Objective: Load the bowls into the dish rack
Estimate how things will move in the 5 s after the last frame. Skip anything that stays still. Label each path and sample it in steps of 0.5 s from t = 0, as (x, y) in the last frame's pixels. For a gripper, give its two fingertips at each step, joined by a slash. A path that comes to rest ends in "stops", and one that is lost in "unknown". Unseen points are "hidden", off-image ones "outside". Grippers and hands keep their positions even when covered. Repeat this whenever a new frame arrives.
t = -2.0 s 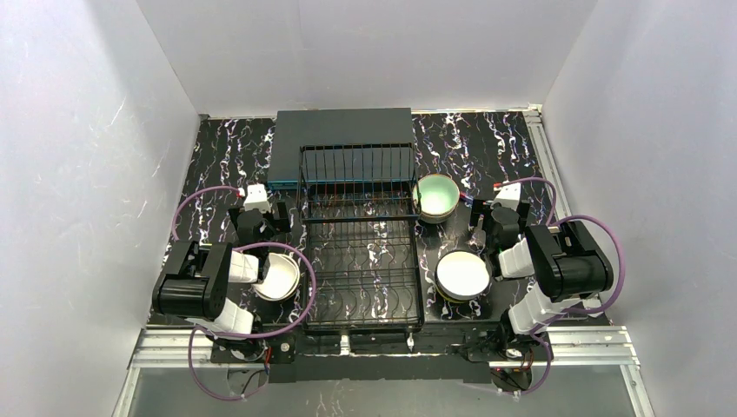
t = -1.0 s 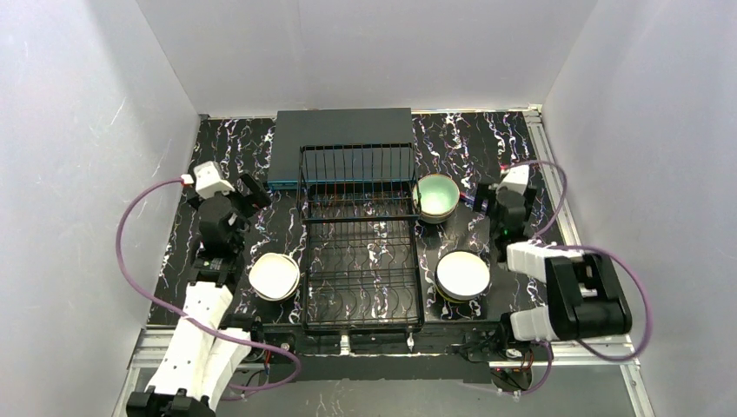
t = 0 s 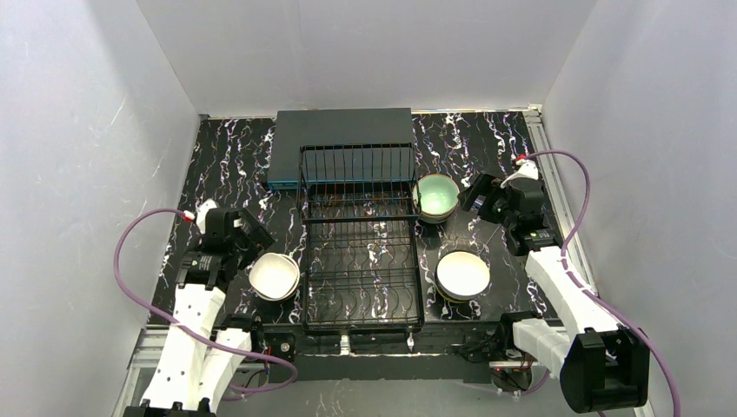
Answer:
robot's left gripper: (239, 262)/(267, 238) (256, 253)/(284, 232) (284, 246)/(307, 232) (299, 241)/(316, 230) (316, 243)/(330, 237) (299, 245)/(323, 236) (259, 268)/(286, 250) (232, 298)/(254, 271) (247, 295)/(264, 273) (256, 287)/(259, 284) (252, 285)/(254, 283)
robot's right gripper: (461, 194)/(488, 203) (447, 200)/(471, 208) (440, 201)/(464, 208) (437, 207)/(461, 213) (438, 208)/(463, 214) (441, 213)/(466, 219) (443, 216)/(469, 221) (443, 217)/(469, 222) (443, 217)/(468, 222) (443, 215)/(469, 220) (443, 205)/(469, 210)

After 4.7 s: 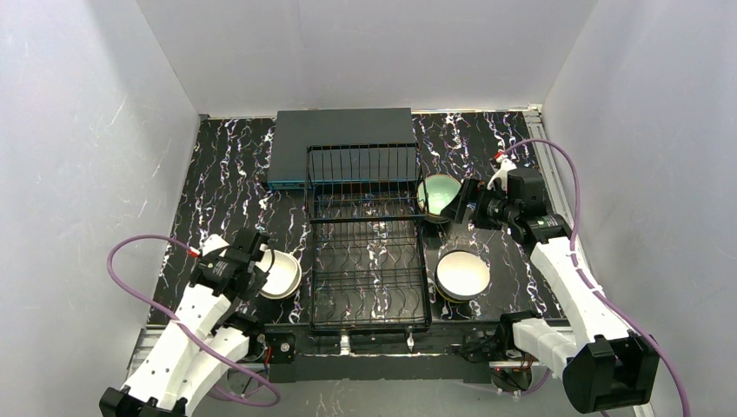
lime green bowl with white inside: (276, 272) (267, 252) (265, 231) (292, 205) (329, 194) (347, 199) (354, 202) (368, 207) (369, 202) stops
robot's left gripper: (255, 287)/(257, 285) (250, 278)/(251, 276) (242, 242)/(244, 240) (280, 203)/(281, 202) (315, 196)/(316, 195) (332, 199)/(334, 198) (334, 199)/(336, 199) (325, 200)/(349, 198) (331, 210)/(355, 208) (359, 215)/(374, 207) (366, 212)/(373, 207)
robot's right gripper: (443, 211)/(469, 216) (443, 198)/(469, 203) (440, 175)/(463, 180) (415, 173)/(432, 170) (368, 210)/(380, 198) (358, 205)/(372, 193) (361, 197)/(371, 193) (373, 197)/(373, 197) (376, 194)/(376, 194) stops

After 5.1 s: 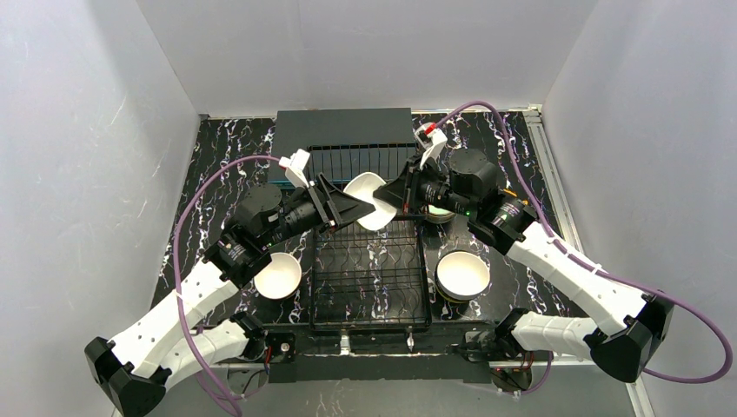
lime green bowl with white inside: (370, 200) (363, 205) (342, 190) (328, 177) (326, 168) (324, 169) (328, 172) (331, 185) (332, 193) (332, 197) hidden
robot's left gripper: (366, 212)/(373, 207) (358, 215)/(367, 211) (332, 205)/(346, 203) (313, 184)/(332, 187) (307, 168)/(327, 177) (311, 166)/(328, 180) (309, 172)/(323, 189) (313, 187)/(326, 204) (317, 194)/(328, 211) (317, 197)/(327, 215) (309, 196)/(324, 224)
robot's right gripper: (376, 190)/(377, 190) (366, 195)/(387, 185) (398, 166)/(415, 164) (414, 173)/(433, 173) (420, 189)/(442, 187) (422, 194)/(445, 191) stops

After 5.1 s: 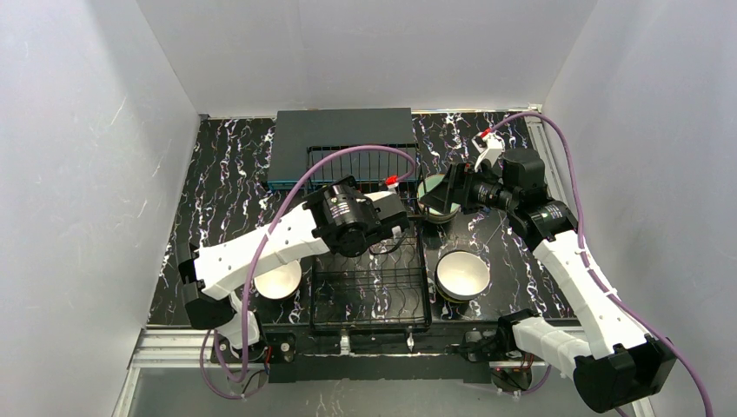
robot's left gripper: (310, 198)/(325, 227) (311, 206)/(339, 238) (312, 228)/(348, 251) (312, 261)/(348, 272) (318, 274)/(351, 275) (295, 268)/(324, 261) (290, 276)/(320, 265) (285, 274)/(306, 259) (288, 269)/(303, 257) (293, 271)/(302, 263) (296, 265)/(299, 261)

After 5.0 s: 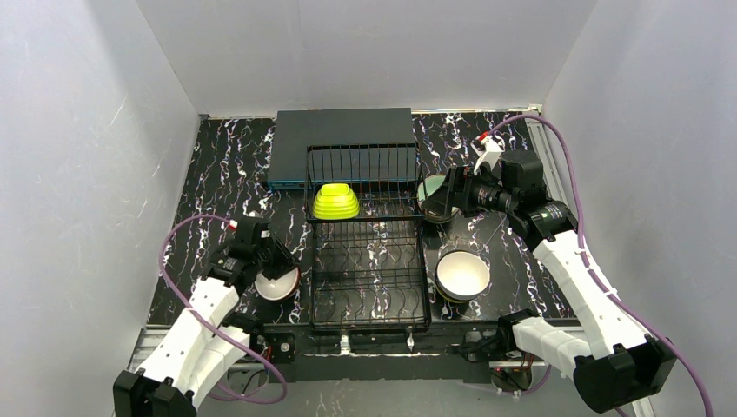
orange bowl with white inside: (278, 278) (281, 275) (281, 266) (275, 250) (269, 234) (263, 218) (280, 171) (344, 165) (375, 163) (379, 158) (381, 158)
robot's left gripper: (295, 265)/(299, 262) (294, 262)/(295, 260) (294, 256)/(296, 255) (307, 252)/(308, 251) (299, 243)/(300, 243) (274, 213)/(275, 213) (290, 164)/(291, 164) (362, 160)/(364, 160) (388, 159)/(389, 159) (392, 154)/(394, 153) (392, 155)/(393, 155)
robot's right gripper: (423, 202)/(447, 200) (423, 202)/(447, 200) (423, 202)/(446, 200) (423, 202)/(446, 200) (423, 198)/(445, 193) (420, 188)/(438, 179) (415, 179)/(430, 170) (398, 184)/(415, 173) (397, 181)/(413, 164) (377, 189)/(393, 169) (379, 179)/(400, 158)

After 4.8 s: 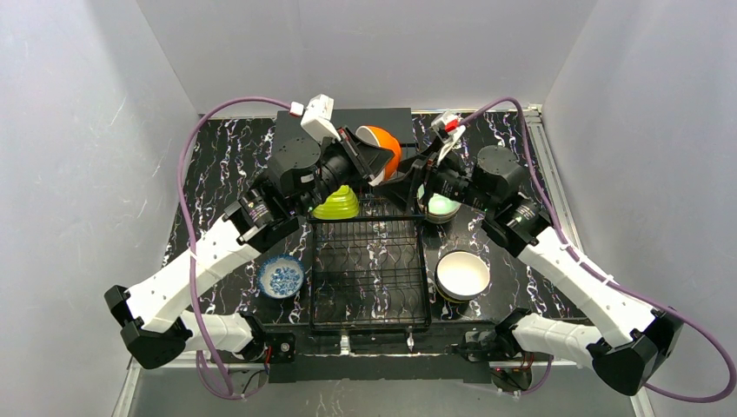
orange bowl with white inside: (379, 155) (384, 161) (383, 163) (384, 167) (390, 161) (395, 154) (388, 159) (375, 175) (372, 184) (378, 177) (386, 179)
robot's left gripper: (391, 153)/(393, 152) (395, 158)/(397, 158) (397, 159)/(399, 159) (387, 164)/(405, 161) (362, 161)/(396, 158) (316, 143)/(347, 134) (264, 160)/(293, 145) (255, 192)/(287, 181) (253, 201)/(285, 191) stops
robot's right gripper: (375, 184)/(395, 164) (378, 178)/(401, 156) (378, 177)/(393, 162) (378, 181)/(396, 166) (382, 176)/(403, 163) (392, 169)/(413, 150) (391, 176)/(408, 153) (386, 198)/(393, 170) (387, 208)/(388, 178) (393, 195)/(398, 164) (402, 205)/(403, 175)

